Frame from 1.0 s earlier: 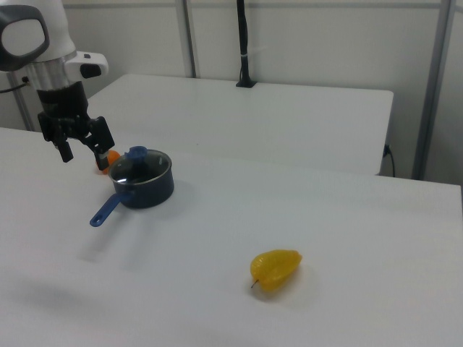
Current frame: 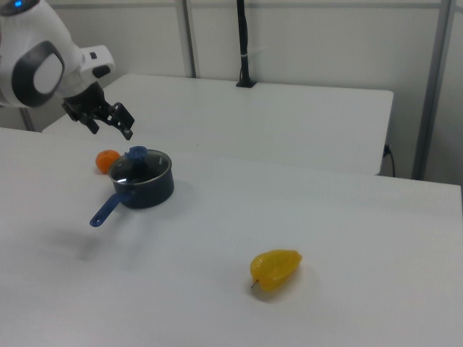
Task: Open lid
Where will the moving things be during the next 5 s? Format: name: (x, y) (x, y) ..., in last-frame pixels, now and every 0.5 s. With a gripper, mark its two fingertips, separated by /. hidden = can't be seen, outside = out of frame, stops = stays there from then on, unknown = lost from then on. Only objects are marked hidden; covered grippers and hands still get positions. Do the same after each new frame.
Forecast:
glass lid with blue knob: (140, 166) (140, 166) (140, 166) (140, 165) (138, 157) (140, 163) (153, 204) (162, 236) (161, 242) (160, 249) (159, 252)
black robot gripper: (95, 133)/(129, 139) (105, 141)/(134, 145) (116, 149)/(140, 152) (126, 156)/(145, 158) (126, 147)/(143, 148) (131, 152)/(146, 153) (146, 191)/(161, 193) (154, 220)/(172, 223) (148, 223)/(170, 229) (141, 225)/(168, 235) (121, 205)/(151, 215)

